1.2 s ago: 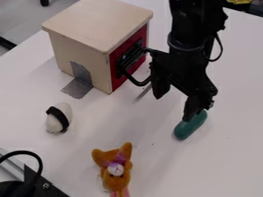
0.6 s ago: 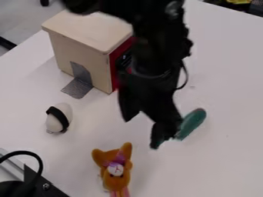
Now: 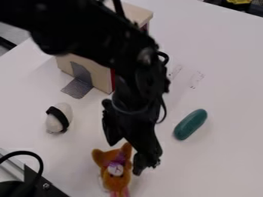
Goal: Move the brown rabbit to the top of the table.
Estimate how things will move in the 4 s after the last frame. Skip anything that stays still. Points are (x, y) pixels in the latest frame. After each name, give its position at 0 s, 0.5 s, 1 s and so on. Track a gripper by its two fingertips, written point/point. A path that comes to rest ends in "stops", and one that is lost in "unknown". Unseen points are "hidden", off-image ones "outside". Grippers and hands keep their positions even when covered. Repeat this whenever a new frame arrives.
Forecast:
brown plush rabbit: (114, 170) (105, 172) (96, 181) (95, 175) (119, 140) (172, 90) (220, 52) (216, 62) (213, 72)
black robot gripper: (112, 145)/(136, 174) (111, 158)/(134, 187) (111, 165)/(123, 181) (114, 161)/(121, 169) (139, 127)/(145, 133) (187, 79)/(193, 85) (231, 45)/(236, 50) (223, 41)/(236, 50) (215, 37)/(237, 50)

